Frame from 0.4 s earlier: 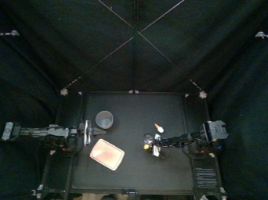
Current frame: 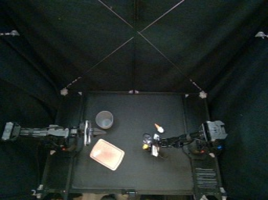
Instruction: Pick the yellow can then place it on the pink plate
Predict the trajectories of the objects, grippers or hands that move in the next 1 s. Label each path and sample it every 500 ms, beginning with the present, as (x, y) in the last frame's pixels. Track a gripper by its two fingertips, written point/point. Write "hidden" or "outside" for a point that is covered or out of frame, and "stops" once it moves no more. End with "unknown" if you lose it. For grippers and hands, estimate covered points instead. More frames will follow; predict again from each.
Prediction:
yellow can: (146, 147) (144, 147) (134, 149)
right gripper: (144, 150)/(145, 143) (142, 150)/(142, 143) (133, 152)/(132, 146)

